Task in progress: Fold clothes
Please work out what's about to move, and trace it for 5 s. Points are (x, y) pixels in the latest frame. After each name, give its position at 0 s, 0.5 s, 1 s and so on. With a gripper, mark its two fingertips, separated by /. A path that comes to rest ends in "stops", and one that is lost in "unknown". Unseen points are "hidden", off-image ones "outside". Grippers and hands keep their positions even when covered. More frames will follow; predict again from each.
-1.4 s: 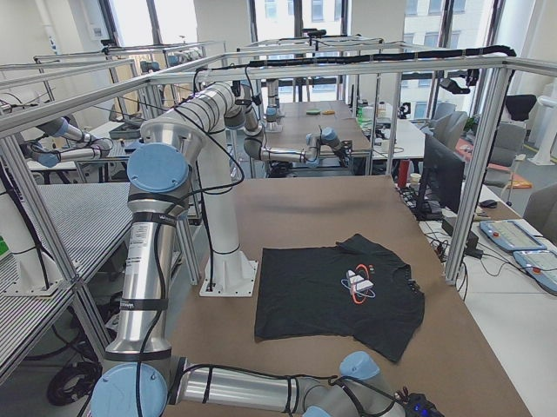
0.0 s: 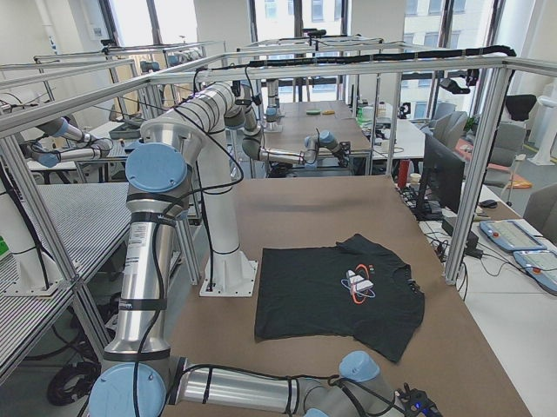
right gripper: outside outside (391, 380)/(399, 378) (389, 374)/(397, 372) (388, 368)/(397, 366) (392, 363)/(397, 362) (384, 349)/(389, 349) (374, 330)/(378, 329) (364, 307)/(368, 306) (367, 302)/(372, 301) (368, 300)/(374, 299)

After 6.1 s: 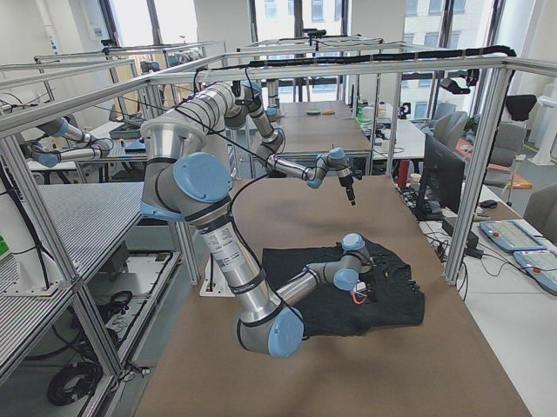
left gripper: (352, 205)/(355, 204) (352, 217)/(356, 216) (353, 228)/(357, 228) (353, 233)/(357, 233) (353, 233)/(357, 233) (353, 234)/(357, 234) (355, 232)/(359, 231) (355, 233)/(359, 232) (354, 236)/(359, 235) (360, 242)/(365, 241) (360, 244)/(364, 243)

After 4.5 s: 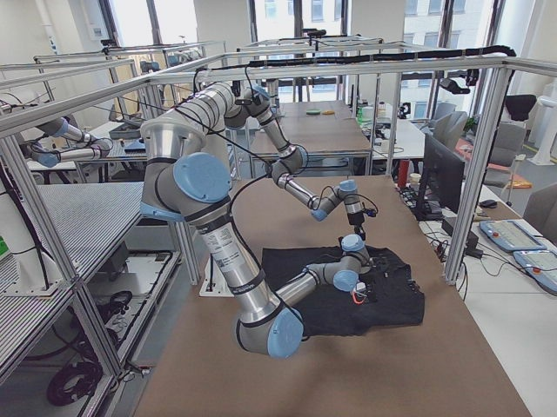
left gripper: (361, 242)/(366, 242) (359, 245)/(364, 244) (358, 247)/(362, 246) (356, 247)/(361, 246) (355, 246)/(360, 244) (346, 245)/(351, 244) (337, 245)/(341, 243) (327, 244)/(331, 243) stops
right gripper: (368, 303)/(377, 301) (368, 303)/(377, 301) (368, 303)/(377, 301) (368, 303)/(377, 301) (367, 303)/(376, 301) (336, 311)/(344, 311) (303, 319)/(311, 320) (270, 327)/(277, 330) (260, 331)/(267, 334) (256, 334)/(263, 336) (254, 336)/(260, 338)

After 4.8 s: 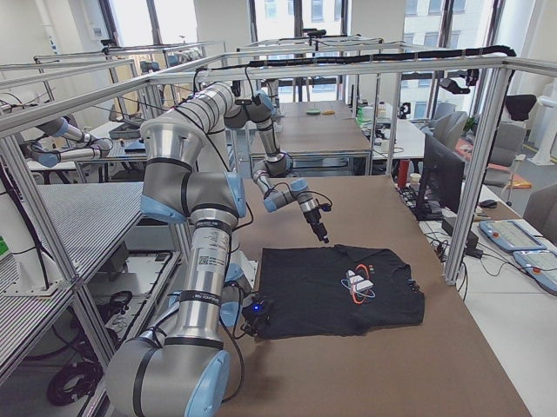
left gripper: (326, 243)/(329, 242) (326, 243)/(329, 242) (324, 243)/(327, 241) (321, 243)/(324, 241) (306, 244)/(310, 243) (285, 248)/(289, 246) (274, 249)/(279, 247) (267, 250)/(272, 248) (263, 250)/(267, 248) (262, 248)/(266, 247) (262, 244)/(266, 243)
right gripper: (254, 335)/(260, 338) (254, 337)/(259, 339) (255, 336)/(259, 337) (256, 333)/(259, 334) (256, 331)/(259, 332) (256, 330)/(259, 331) (256, 329)/(259, 330) (256, 328)/(259, 329) (256, 327)/(259, 328) (256, 325)/(259, 326) (256, 320)/(259, 321)

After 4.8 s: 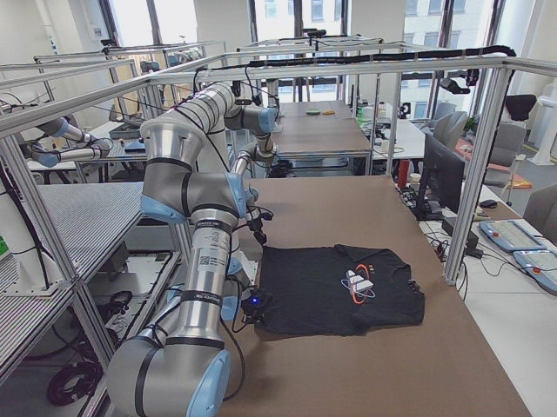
black printed t-shirt: (338, 290) (336, 288) (335, 286) (343, 284) (351, 281) (355, 281) (360, 281) (364, 283) (369, 284) stops
left gripper: (262, 247)/(265, 246) (263, 239)/(266, 239) (266, 233)/(269, 232) (287, 224)/(291, 223) (306, 211)/(309, 210) (316, 212)/(320, 211) (328, 213)/(331, 212) (345, 221)/(349, 220) (363, 228)/(367, 227) (370, 232)/(375, 232) (369, 233)/(379, 234)
right gripper: (256, 324)/(259, 325) (256, 315)/(259, 316) (257, 306)/(261, 307) (281, 297)/(285, 297) (317, 280)/(321, 281) (338, 283)/(342, 283) (359, 285)/(363, 285) (378, 296)/(383, 296) (397, 308)/(402, 307) (402, 312)/(408, 313) (399, 313)/(407, 317)

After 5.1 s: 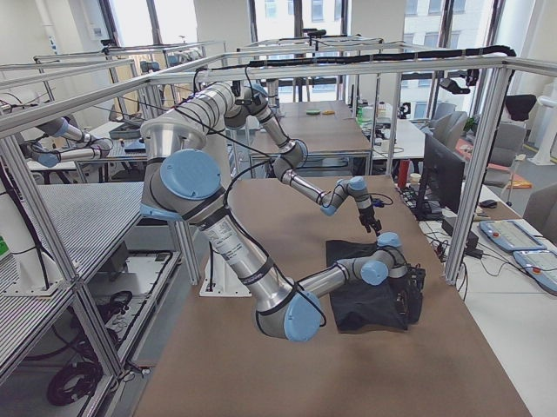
black printed t-shirt: (373, 286) (373, 286) (373, 286) (373, 286) (373, 286) (368, 287) (358, 290) (338, 295) (319, 301) stops
left gripper: (369, 233)/(379, 235) (370, 233)/(381, 235) (371, 233)/(382, 235) (371, 232)/(382, 235) (372, 232)/(383, 235) (373, 232)/(384, 234) (373, 232)/(385, 234) (373, 232)/(385, 233) (372, 232)/(383, 233) (359, 237)/(370, 239) (346, 242)/(356, 245)
right gripper: (398, 313)/(406, 318) (365, 316)/(373, 320) (346, 321)/(354, 323) (338, 325)/(347, 329) (332, 329)/(340, 332) (328, 322)/(332, 324) (311, 310)/(315, 312) (292, 312)/(297, 314) (276, 318)/(281, 320) (287, 321)/(293, 321) (297, 324)/(305, 323)

